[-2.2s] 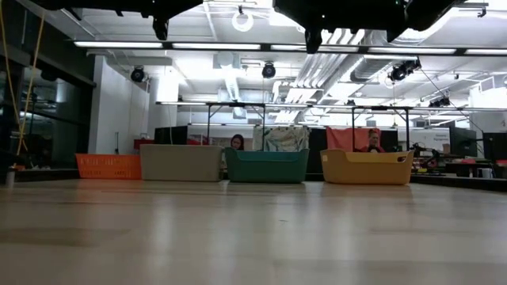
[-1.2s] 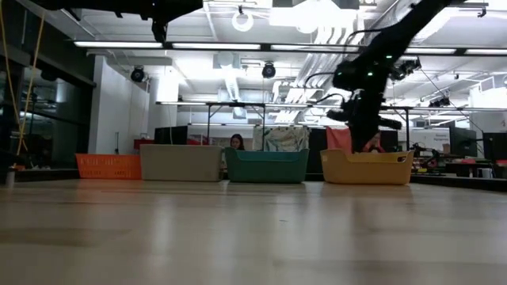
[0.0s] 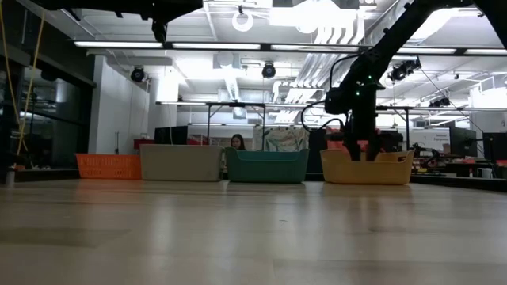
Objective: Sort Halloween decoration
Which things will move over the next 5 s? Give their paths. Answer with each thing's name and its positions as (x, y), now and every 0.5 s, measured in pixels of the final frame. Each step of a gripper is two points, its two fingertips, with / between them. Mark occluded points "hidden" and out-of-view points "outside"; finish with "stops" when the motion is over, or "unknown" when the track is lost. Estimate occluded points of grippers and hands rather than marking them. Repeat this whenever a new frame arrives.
robot's left gripper: (203, 3)/(203, 3) (203, 4)/(203, 4) (202, 10)/(202, 9) (202, 13)/(202, 13) (125, 26)/(125, 26) outside outside outside outside outside outside
robot's right gripper: (357, 171)/(367, 171) (328, 117)/(337, 121) (304, 27)/(305, 42) (301, 5)/(299, 21) (299, 10)/(299, 25) (300, 17)/(300, 30) (303, 30)/(303, 42) (302, 38)/(303, 48) stops

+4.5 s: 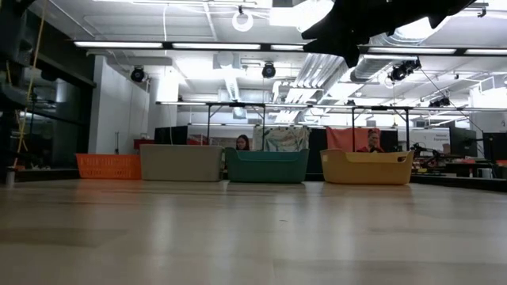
robot's left gripper: outside outside outside outside outside outside outside outside (170, 49)/(170, 49) (229, 15)/(229, 15) (233, 22)/(233, 22)
robot's right gripper: (302, 38)/(304, 49) (302, 39)/(304, 50) (303, 41)/(305, 52) (304, 43)/(305, 54) (304, 44)/(306, 55) (305, 45)/(306, 55) (305, 45)/(306, 56) (305, 45)/(306, 56) (303, 45)/(306, 56) (296, 13)/(298, 26) outside/(297, 4)

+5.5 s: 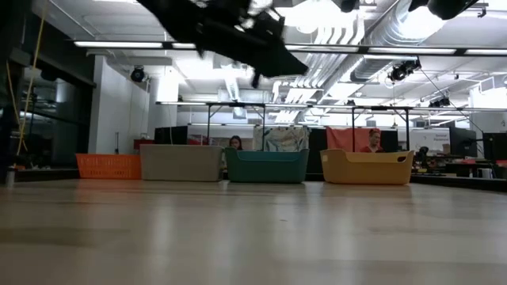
robot's left gripper: (309, 72)/(309, 72) (352, 109)/(352, 109) (337, 119)/(344, 117) (292, 82)/(298, 79) (252, 37)/(252, 37) outside (205, 7)/(205, 7) (205, 8)/(205, 8) (205, 8)/(205, 8) (205, 14)/(205, 14) (205, 15)/(205, 15)
robot's right gripper: outside outside outside outside outside outside/(296, 9) (297, 12)/(297, 13) (297, 14)/(297, 14) (295, 14)/(295, 14) (461, 102)/(461, 102) outside

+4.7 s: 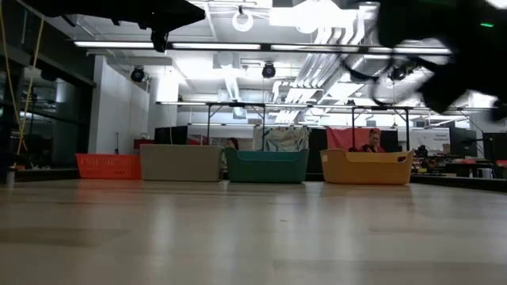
robot's left gripper: (205, 15)/(205, 14) (205, 15)/(205, 15) (205, 15)/(205, 15) (205, 15)/(205, 15) (204, 17)/(204, 17) (205, 23)/(205, 23) (205, 26)/(205, 26) stops

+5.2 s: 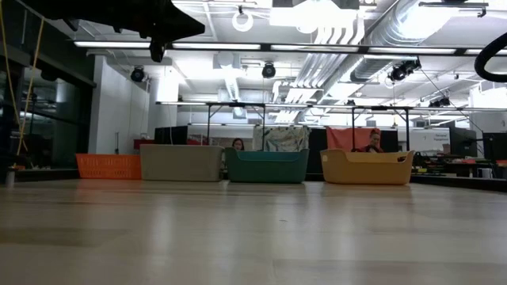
robot's left gripper: (205, 29)/(205, 29) (205, 29)/(205, 29) (205, 29)/(205, 29) (205, 28)/(205, 28) (217, 9)/(217, 9) (220, 7)/(220, 7) (220, 8)/(220, 8) (220, 12)/(220, 12) (220, 17)/(220, 17) stops
robot's right gripper: outside outside outside (324, 125)/(324, 125) (276, 20)/(276, 20) (276, 20)/(276, 20) (302, 91)/(302, 91) (364, 156)/(364, 156) (362, 159)/(373, 161) (299, 94)/(308, 107) (268, 14)/(270, 32)

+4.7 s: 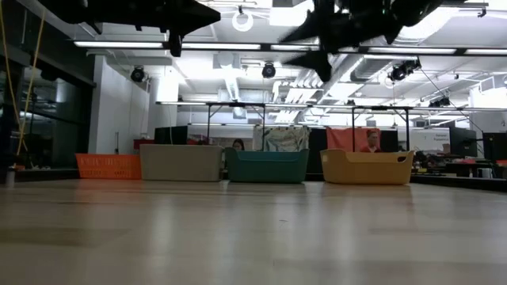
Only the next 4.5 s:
robot's left gripper: (220, 17)/(220, 17) (220, 17)/(220, 17) (220, 17)/(220, 16) (220, 17)/(220, 17) (99, 47)/(91, 25) outside outside outside outside outside
robot's right gripper: (278, 42)/(280, 62) (268, 14)/(270, 28) (270, 23)/(270, 23) (270, 24)/(270, 24) (274, 40)/(274, 40) (282, 60)/(282, 60) (285, 70)/(285, 70) (287, 74)/(287, 74) stops

